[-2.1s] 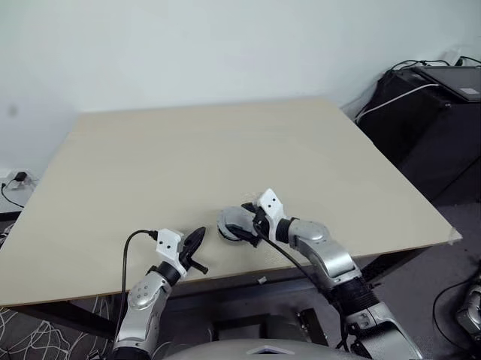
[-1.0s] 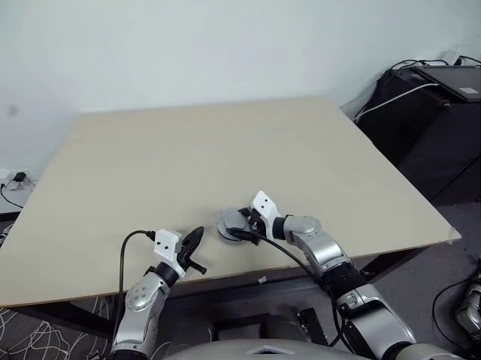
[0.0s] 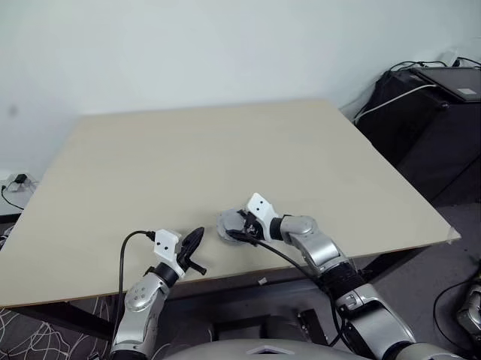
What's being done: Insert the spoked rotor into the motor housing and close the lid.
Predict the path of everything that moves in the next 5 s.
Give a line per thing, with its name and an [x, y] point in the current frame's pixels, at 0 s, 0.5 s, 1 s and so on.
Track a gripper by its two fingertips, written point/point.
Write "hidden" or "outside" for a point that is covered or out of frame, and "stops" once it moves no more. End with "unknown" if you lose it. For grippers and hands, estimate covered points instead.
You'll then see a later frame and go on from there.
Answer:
gray round lid: [234, 224] [234, 225] [236, 226] [236, 226] [233, 226] [233, 226] [233, 226] [234, 226] [234, 226] [242, 229] [242, 229]
left gripper: [204, 227]/[198, 239] [204, 228]/[198, 240] [204, 228]/[198, 240] [204, 224]/[199, 236] [231, 209]/[224, 223] [225, 216]/[220, 228] [221, 218]/[219, 229] [223, 221]/[221, 231] [225, 221]/[222, 232] [232, 222]/[228, 232] [232, 222]/[229, 232]
right gripper: [225, 231]/[237, 211] [226, 231]/[238, 211] [228, 232]/[239, 212] [228, 232]/[239, 212] [225, 232]/[236, 212] [225, 232]/[236, 212] [224, 232]/[236, 212] [225, 232]/[237, 212] [224, 236]/[238, 213] [247, 225]/[261, 202] [249, 222]/[258, 217]

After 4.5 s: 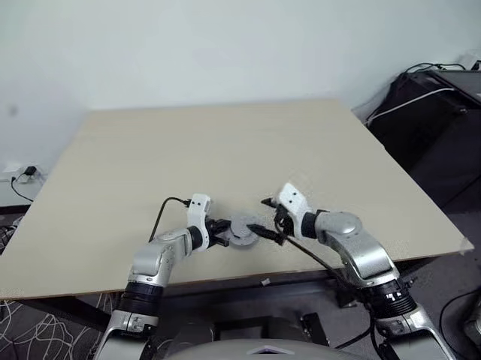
gray round lid: [242, 229] [242, 229] [243, 229] [242, 229] [238, 229] [235, 229] [234, 227] [232, 229] [232, 230] [231, 230] [230, 224]
gray motor housing: [242, 233] [242, 233] [243, 233] [242, 233] [238, 235] [235, 234] [234, 232] [232, 233] [232, 235] [231, 234] [230, 228]
left gripper: [232, 222]/[228, 232] [232, 222]/[229, 232] [232, 222]/[229, 232] [231, 222]/[228, 232] [228, 221]/[225, 232] [224, 221]/[222, 232] [223, 221]/[221, 232] [220, 221]/[218, 232] [220, 222]/[218, 232] [225, 220]/[221, 231] [225, 215]/[220, 229]
right gripper: [247, 225]/[261, 202] [249, 222]/[258, 217] [250, 221]/[256, 229] [242, 226]/[249, 234] [238, 227]/[249, 240] [236, 224]/[248, 239] [234, 223]/[247, 238] [238, 230]/[246, 239] [238, 233]/[245, 241] [237, 233]/[245, 242] [237, 227]/[244, 236]

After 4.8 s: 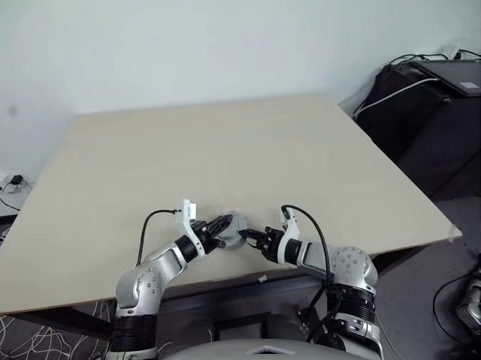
gray round lid: [232, 229] [228, 216] [224, 204] [215, 201] [205, 209] [201, 215] [203, 218] [191, 208] [177, 196] [180, 194] [182, 191]
gray motor housing: [232, 233] [228, 221] [224, 209] [215, 206] [205, 214] [201, 220] [203, 222] [192, 213] [177, 200] [180, 197] [183, 194]
left gripper: [232, 215]/[226, 229] [215, 214]/[211, 229] [198, 213]/[196, 229] [192, 214]/[195, 230] [194, 213]/[201, 231] [196, 213]/[201, 228] [197, 214]/[200, 227] [186, 205]/[189, 218] [172, 193]/[175, 205] [176, 187]/[178, 201] [180, 181]/[181, 196]
right gripper: [238, 232]/[246, 241] [236, 220]/[243, 229] [233, 208]/[239, 218] [225, 205]/[232, 214] [216, 212]/[224, 222] [213, 217]/[221, 227] [213, 220]/[222, 229] [221, 224]/[236, 220] [227, 222]/[250, 205] [230, 222]/[253, 205] [233, 222]/[257, 206]

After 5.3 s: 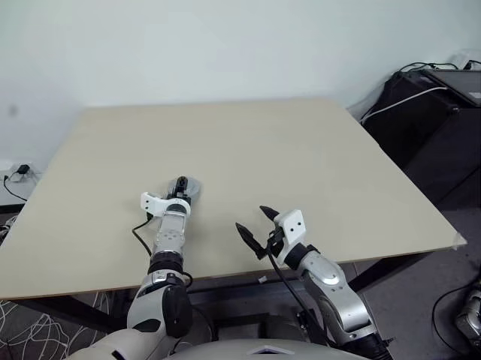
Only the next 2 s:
left gripper: [183, 178]/[183, 193] [185, 190]/[182, 204] [200, 216]/[174, 225] [197, 212]/[167, 212] [191, 212]/[159, 211]
right gripper: [235, 222]/[259, 206] [237, 223]/[261, 208] [246, 224]/[272, 211] [269, 224]/[298, 216] [277, 219]/[307, 214]

